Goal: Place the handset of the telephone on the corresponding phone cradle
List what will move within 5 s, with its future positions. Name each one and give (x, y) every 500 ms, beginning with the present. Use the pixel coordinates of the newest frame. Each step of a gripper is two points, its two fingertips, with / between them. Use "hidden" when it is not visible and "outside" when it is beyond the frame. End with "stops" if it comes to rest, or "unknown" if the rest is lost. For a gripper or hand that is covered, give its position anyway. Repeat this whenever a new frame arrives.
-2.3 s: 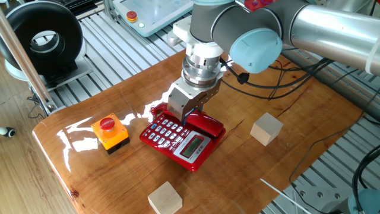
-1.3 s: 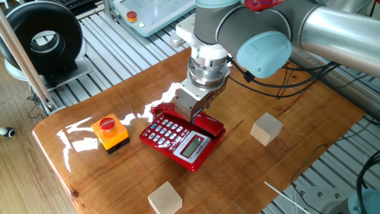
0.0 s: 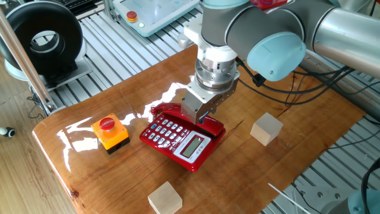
gripper: (201, 120)/(212, 111) (204, 121)/(213, 115) (207, 122)/(216, 116) (206, 120)/(216, 113) (199, 113)/(208, 107) (196, 114)/(205, 108) (195, 119)/(204, 113) (208, 125)/(217, 118) (208, 132)/(218, 125) stops

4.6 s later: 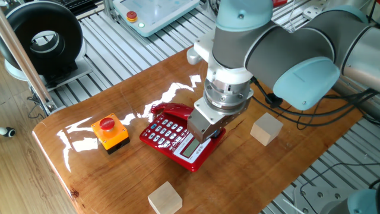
gripper: (210, 135)/(220, 128) (209, 132)/(219, 125) (209, 135)/(219, 128) (212, 135)/(221, 128) (231, 135)/(241, 126) (246, 141)/(257, 132) (235, 139)/(246, 130) (240, 141)/(250, 132) (237, 132)/(248, 123) (202, 128)/(214, 120) (191, 131)/(203, 123)

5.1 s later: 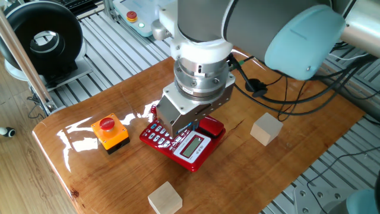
gripper: (188, 129)/(200, 121) (184, 128)/(195, 121) (184, 129)/(195, 122) (168, 132)/(180, 124) (159, 134)/(171, 127) (157, 131)/(169, 124) (157, 133)/(168, 126) (169, 125)/(180, 117) (173, 125)/(183, 117) (165, 123)/(176, 115) (160, 123)/(171, 115)

